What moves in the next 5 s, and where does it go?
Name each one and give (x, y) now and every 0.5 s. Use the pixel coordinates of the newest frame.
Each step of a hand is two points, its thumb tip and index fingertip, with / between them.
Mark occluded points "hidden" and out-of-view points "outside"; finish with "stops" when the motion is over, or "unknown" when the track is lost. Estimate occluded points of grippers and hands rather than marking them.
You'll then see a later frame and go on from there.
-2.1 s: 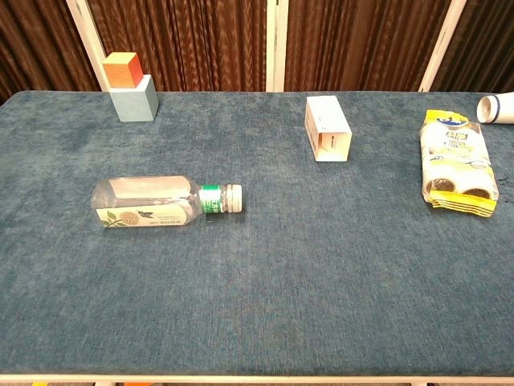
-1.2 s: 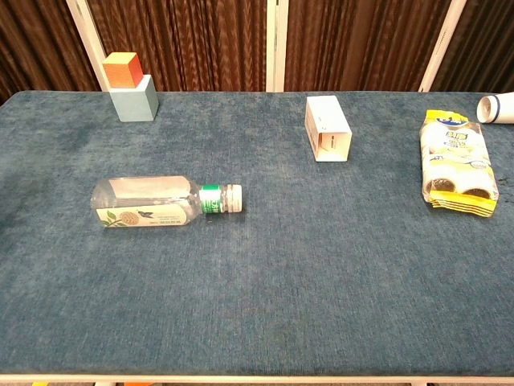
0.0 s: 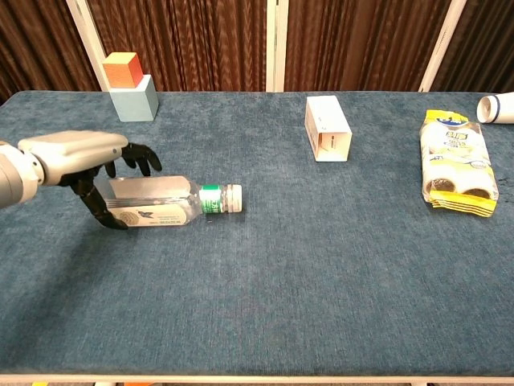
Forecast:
clear plastic tea bottle: (160, 201) (161, 199) (181, 179) (220, 143) (238, 126) (238, 125) (235, 126) stops
white bottle cap: (237, 198) (239, 191) (266, 155) (316, 96) (337, 68) stops
left robot hand: (127, 228)/(160, 169) (140, 226)/(162, 176) (164, 201)/(177, 153) (196, 174)/(209, 114) (214, 160)/(224, 98) (214, 159)/(224, 97) (212, 159)/(222, 97) stops
right robot hand: outside outside outside (466, 77)/(407, 23) (389, 109)/(324, 48) (378, 119)/(314, 55) (378, 116)/(312, 54) (386, 115)/(316, 52) (390, 110)/(318, 44) (392, 109)/(321, 44) (394, 114)/(327, 50)

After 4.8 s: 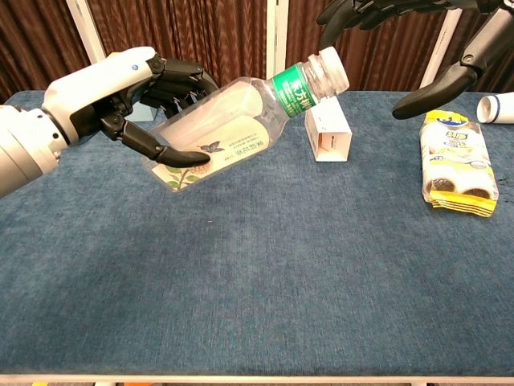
clear plastic tea bottle: (233, 125) (233, 121) (232, 123) (232, 120) (232, 119) (230, 113) (232, 106) (235, 104) (230, 104) (194, 152) (158, 190)
white bottle cap: (335, 69) (336, 63) (336, 66) (336, 61) (337, 60) (335, 52) (338, 41) (340, 37) (339, 29) (376, 57) (385, 137)
left robot hand: (210, 158)/(219, 96) (210, 154)/(220, 92) (209, 156)/(218, 93) (209, 153)/(218, 90) (209, 153)/(219, 89) (207, 150)/(217, 85) (209, 145)/(217, 78) (210, 143)/(218, 76) (206, 145)/(213, 78) (174, 180)/(190, 125) (139, 206)/(169, 154)
right robot hand: (394, 113)/(323, 50) (395, 115)/(333, 50) (393, 113)/(325, 47) (396, 111)/(331, 41) (391, 116)/(328, 39) (390, 97)/(324, 29) (369, 65)/(321, 18) (353, 61)/(316, 23) (350, 52)/(319, 10) (389, 76)/(359, 39) (399, 150)/(369, 126)

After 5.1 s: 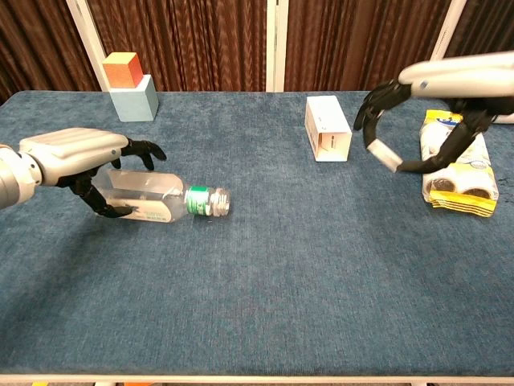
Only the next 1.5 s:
white bottle cap: (385, 155) (349, 204) (306, 239) (292, 243)
left robot hand: (132, 211)/(165, 158) (74, 158)/(104, 86) (24, 138)/(49, 56) outside
right robot hand: (399, 167)/(369, 146) (362, 215)/(337, 196) (368, 200)/(331, 155) outside

